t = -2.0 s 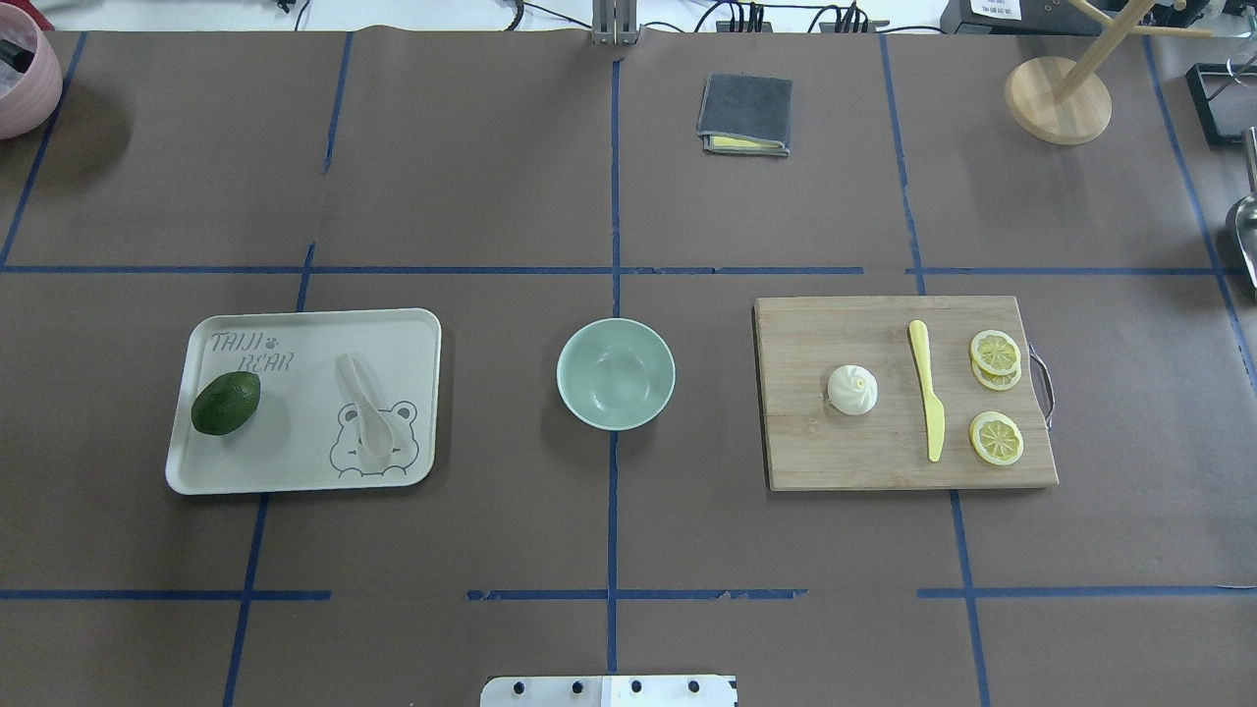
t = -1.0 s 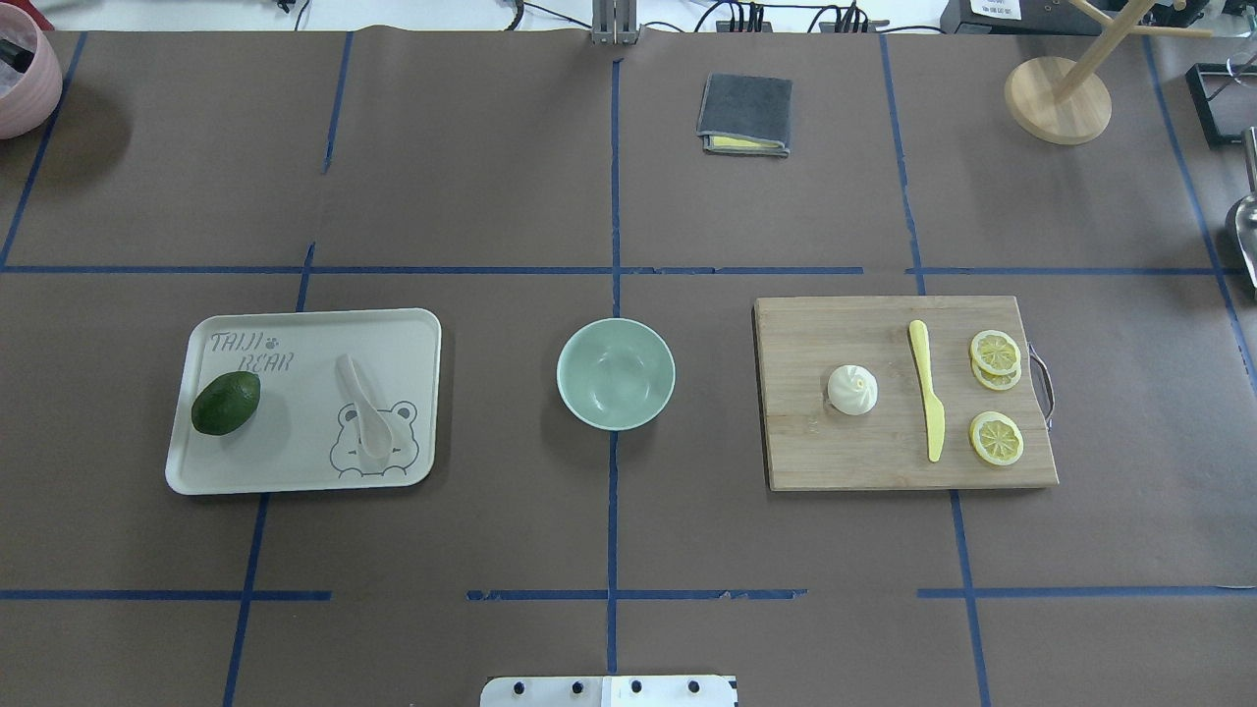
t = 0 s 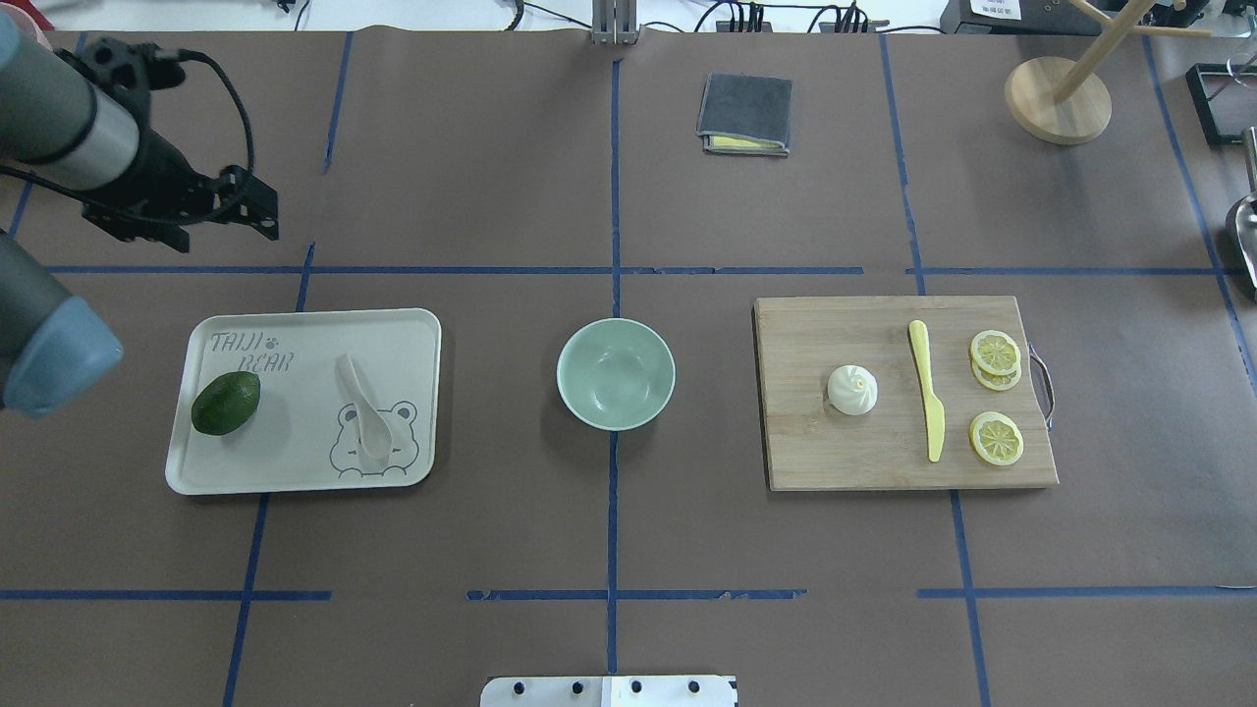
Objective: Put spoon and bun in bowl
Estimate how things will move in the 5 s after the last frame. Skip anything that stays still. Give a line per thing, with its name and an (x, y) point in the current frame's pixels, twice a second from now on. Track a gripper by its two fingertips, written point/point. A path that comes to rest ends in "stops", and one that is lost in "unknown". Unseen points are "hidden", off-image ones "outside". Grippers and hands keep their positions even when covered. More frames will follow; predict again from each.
white soup spoon: (365, 409) (365, 409) (365, 409) (365, 409) (365, 409) (371, 410) (365, 405) (363, 370) (421, 330) (480, 303) (512, 300)
robot's left gripper: (197, 248)/(279, 237) (279, 321)/(356, 300) (320, 368)/(390, 347) (328, 383)/(391, 365) (333, 397)/(390, 381) (347, 396)/(379, 387) (357, 386)/(369, 383) (351, 346)/(364, 342) (402, 300)/(414, 294) (461, 275)/(473, 267) (482, 269)/(493, 261)
robot's right gripper: (1255, 212)/outside (1192, 189)/outside (1137, 166)/(1212, 171) (1100, 171)/(1175, 178) (1085, 170)/(1161, 178) (1078, 166)/(1153, 175) (1039, 185)/(1114, 193) (927, 262)/(1004, 269) (838, 347)/(912, 351) (825, 385)/(897, 387) (831, 400)/(880, 400)

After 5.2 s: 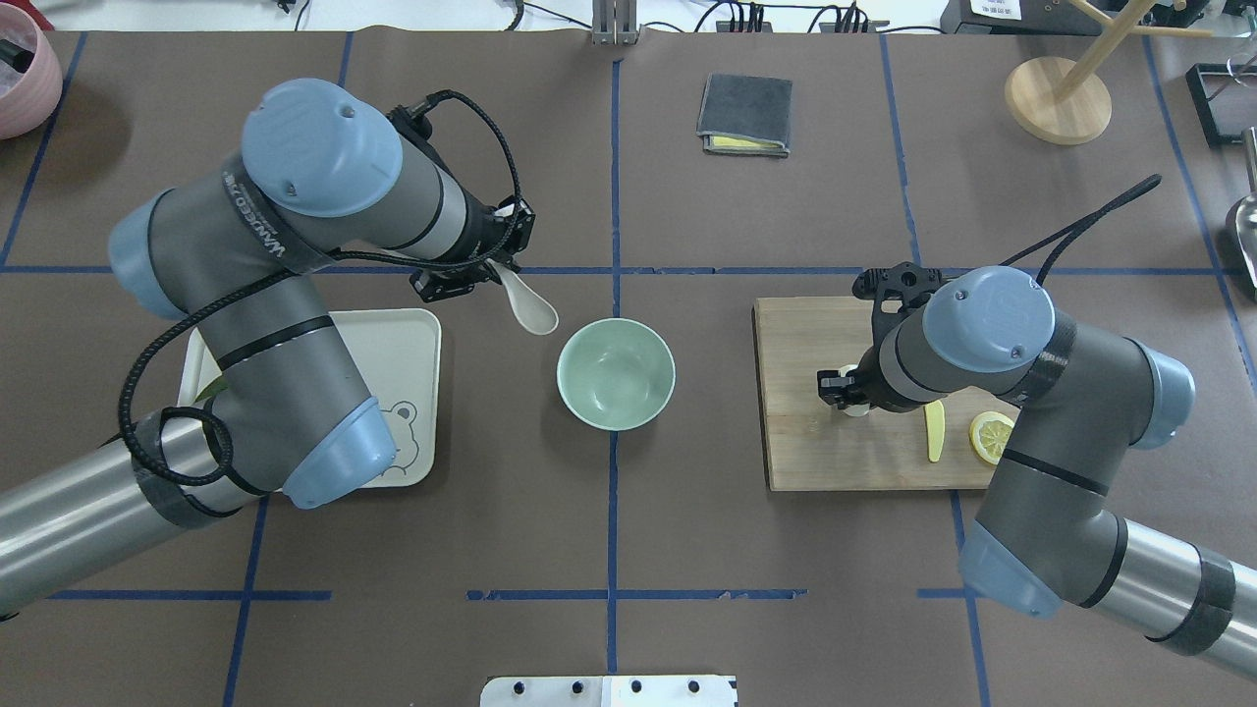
white soup spoon: (524, 298) (585, 309) (621, 315) (618, 337) (615, 359) stops
white steamed bun: (854, 391) (860, 379) (868, 351) (865, 346) (861, 341) (811, 328) (699, 322) (611, 338) (599, 351) (616, 362) (640, 386)
robot's left gripper: (500, 274)/(511, 266) (561, 286)/(571, 277) (594, 295)/(605, 286) (594, 325)/(607, 315) (565, 338)/(613, 305) (494, 311)/(569, 278) (356, 228)/(442, 217) (197, 127)/(291, 137) (65, 50)/(164, 72) outside/(89, 60) outside
robot's right gripper: (840, 400)/(867, 401) (850, 386)/(861, 386) (856, 362)/(865, 362) (848, 354)/(856, 355) (847, 351)/(855, 352) (809, 335)/(817, 335) (698, 325)/(707, 326) (587, 339)/(596, 340) (581, 354)/(596, 355) (557, 349)/(629, 354) (552, 346)/(632, 352)

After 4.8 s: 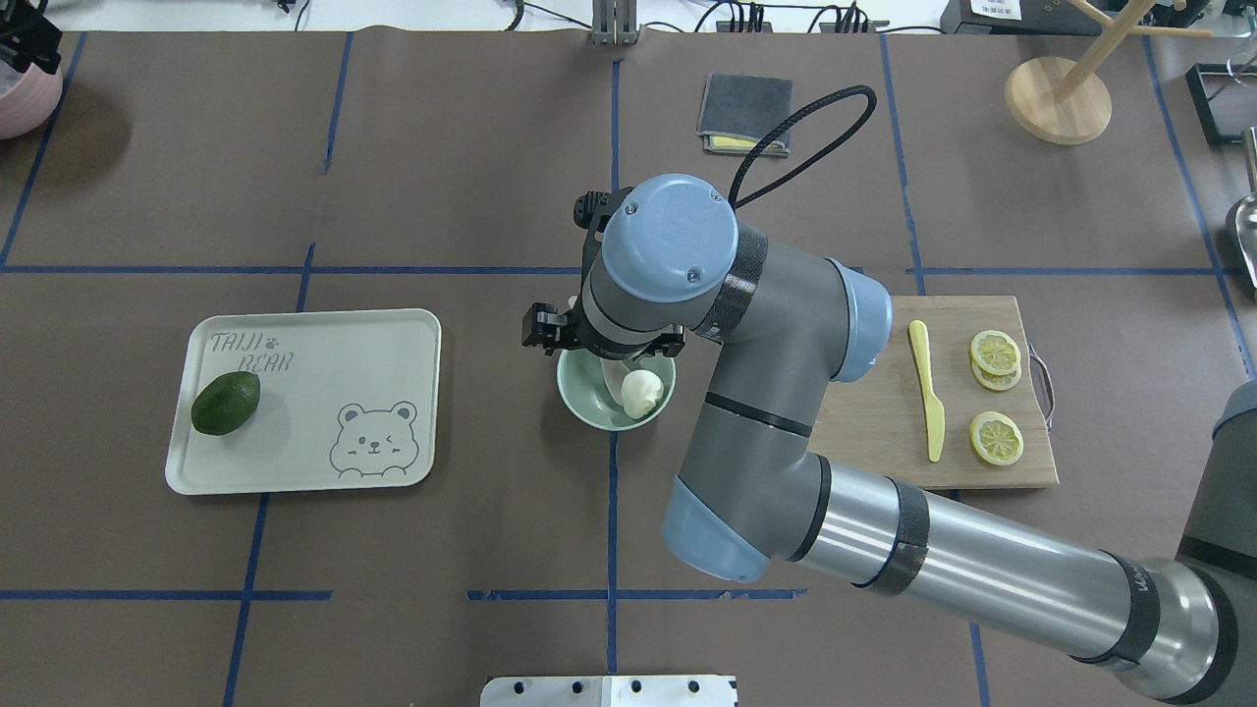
robot's left gripper: outside/(46, 63) outside outside outside outside outside outside outside outside outside outside
robot's right gripper: (552, 347)/(632, 353) (551, 344)/(631, 350) (629, 298)/(712, 305) (836, 246)/(923, 241) (1096, 227)/(1178, 209) outside outside outside outside outside outside

